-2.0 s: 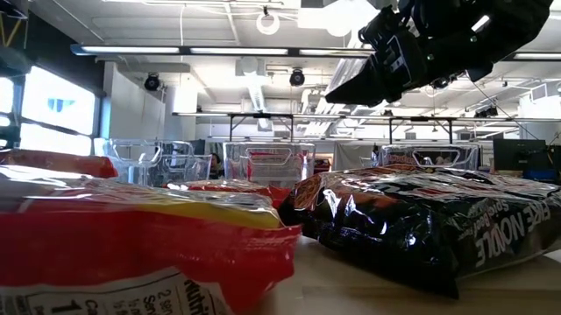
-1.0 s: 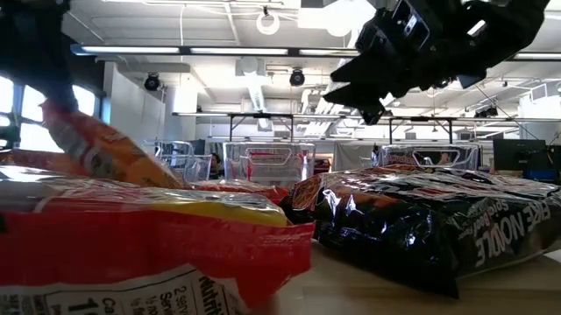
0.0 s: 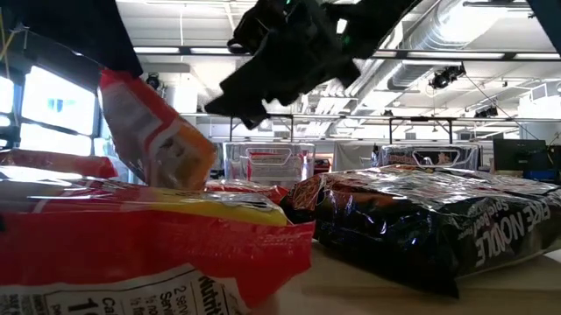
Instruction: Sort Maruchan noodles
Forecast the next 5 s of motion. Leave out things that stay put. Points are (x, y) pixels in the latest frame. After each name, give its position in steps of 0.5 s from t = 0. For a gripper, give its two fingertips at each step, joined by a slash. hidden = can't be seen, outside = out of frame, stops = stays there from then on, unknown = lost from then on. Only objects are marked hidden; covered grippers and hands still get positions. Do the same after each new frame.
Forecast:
orange Maruchan Saucy Noods packet: (155, 134) (172, 142) (174, 165) (162, 192) (162, 192) (162, 192) (172, 182) (189, 162) (220, 116) (241, 94) (239, 96)
robot's left gripper: (143, 76)/(143, 76) (176, 94)/(176, 94) (192, 79)/(192, 79) (124, 90)/(124, 90) (46, 168)/(36, 172) (96, 185)/(74, 199) (120, 202)/(114, 207) (181, 154)/(180, 154) (227, 106)/(227, 106) (236, 96)/(236, 96) (237, 93)/(237, 94)
robot's right gripper: (224, 89)/(210, 109) (227, 131)/(227, 133) (207, 110)/(215, 115) (231, 135)/(233, 134) (242, 116)/(240, 117) (244, 118)/(242, 119) (256, 115)/(252, 119) (277, 89)/(275, 111) (274, 68)/(271, 107) (265, 56)/(263, 100) (263, 73)/(262, 98)

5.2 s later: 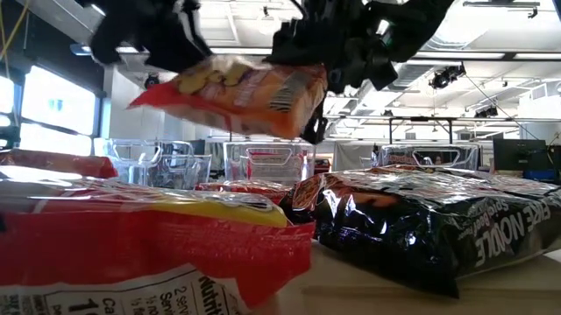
orange Maruchan Saucy Noods packet: (238, 97) (272, 106) (258, 83) (251, 69) (248, 62) (229, 67) (188, 93) (174, 121) (180, 132) (185, 143) (185, 144)
clear plastic bin: (154, 169) (154, 169) (154, 169) (154, 169) (154, 169) (154, 169) (154, 169) (159, 168) (170, 165) (182, 163) (175, 165)
clear plastic bin: (269, 170) (269, 170) (269, 170) (269, 170) (269, 170) (269, 170) (269, 170) (271, 170) (277, 170) (283, 170) (291, 170)
robot's left gripper: (224, 78)/(223, 80) (191, 41)/(189, 29) (224, 42)/(223, 19) (239, 53)/(239, 27) (249, 62)/(248, 49) (227, 69)/(224, 64) (186, 92)/(183, 92) (170, 131)/(168, 131) (175, 127)/(173, 128) (187, 133)/(185, 133) (185, 144)/(183, 145)
robot's right gripper: (267, 62)/(263, 85) (292, 75)/(287, 86) (286, 56)/(283, 64) (276, 36)/(274, 44) (273, 34)/(274, 41) (272, 42)/(276, 51) (278, 83)/(281, 86) (282, 93)/(282, 93) (282, 94)/(283, 95) stops

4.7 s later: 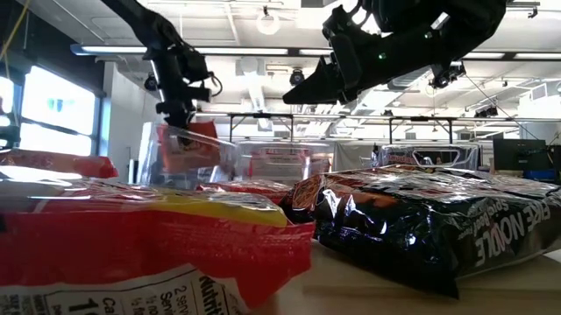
orange Maruchan Saucy Noods packet: (188, 147) (183, 142) (181, 152) (180, 166) (183, 167) (187, 168) (187, 170) (188, 172) (192, 169) (193, 170) (191, 174)
clear plastic bin: (187, 162) (167, 168) (163, 169) (163, 169) (165, 166) (167, 164) (168, 165) (169, 163) (168, 167) stops
robot's left gripper: (187, 144)/(186, 145) (183, 135)/(182, 136) (184, 157)/(182, 157) (184, 166)/(182, 168) (187, 164)/(184, 167) (191, 158)/(188, 161) (191, 158)/(188, 162) (195, 153)/(192, 158) (197, 145)/(196, 149) (199, 146)/(197, 151) (199, 139)/(199, 143)

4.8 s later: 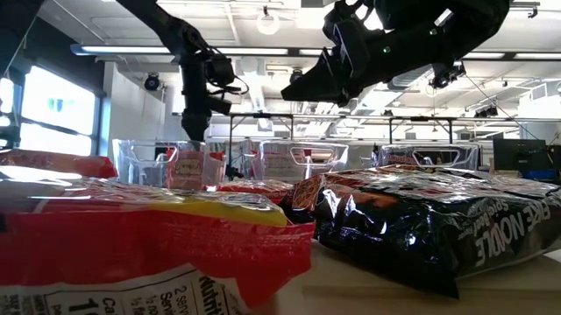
orange Maruchan Saucy Noods packet: (194, 171) (188, 179) (182, 186) stops
robot's left gripper: (200, 144)/(199, 150) (208, 125)/(209, 126) (202, 124)/(202, 124) (184, 166)/(182, 168) (189, 172)/(186, 176) (189, 150)/(189, 151) (181, 170)/(175, 174) (184, 156)/(182, 158) (175, 179)/(175, 179) (181, 193)/(181, 193) (186, 190)/(186, 190)
robot's right gripper: (282, 93)/(282, 94) (297, 84)/(297, 84) (309, 96)/(309, 96) (305, 97)/(305, 97) stops

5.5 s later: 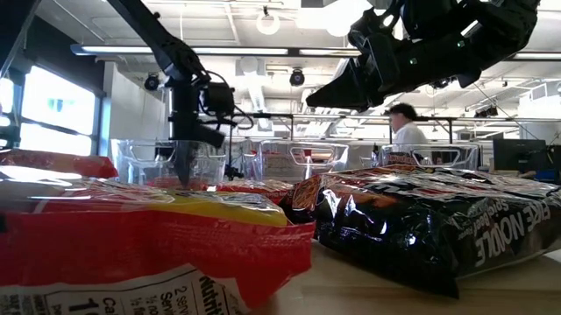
orange Maruchan Saucy Noods packet: (178, 186) (188, 170) (190, 171) (192, 172) (193, 173) (189, 179) (185, 185) (182, 189) stops
robot's left gripper: (186, 182)/(186, 182) (201, 155)/(201, 155) (204, 156)/(204, 156) (208, 155)/(208, 156) (205, 154)/(205, 154) (199, 145)/(199, 145) (188, 170)/(187, 170) (181, 195)/(181, 195) (191, 176)/(191, 176) (185, 168)/(185, 168) (169, 191)/(169, 191)

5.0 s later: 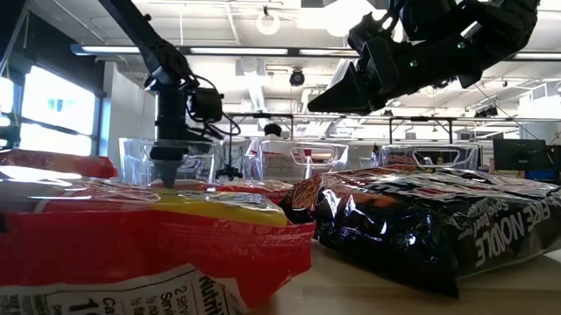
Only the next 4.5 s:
orange Maruchan Saucy Noods packet: (181, 189) (179, 179) (177, 170) (176, 170) (174, 171) (171, 172) (171, 174) (171, 180) (167, 189) (162, 188)
clear plastic bin: (171, 168) (166, 168) (161, 169) (158, 169) (156, 167) (155, 164) (154, 162) (153, 165) stops
robot's left gripper: (169, 191)/(169, 191) (170, 175)/(170, 175) (183, 153)/(183, 153) (181, 153)/(182, 156) (180, 152)/(182, 156) (180, 155)/(181, 155) (182, 160)/(182, 160) (182, 165)/(183, 167) (181, 170)/(181, 171) (177, 188)/(179, 189)

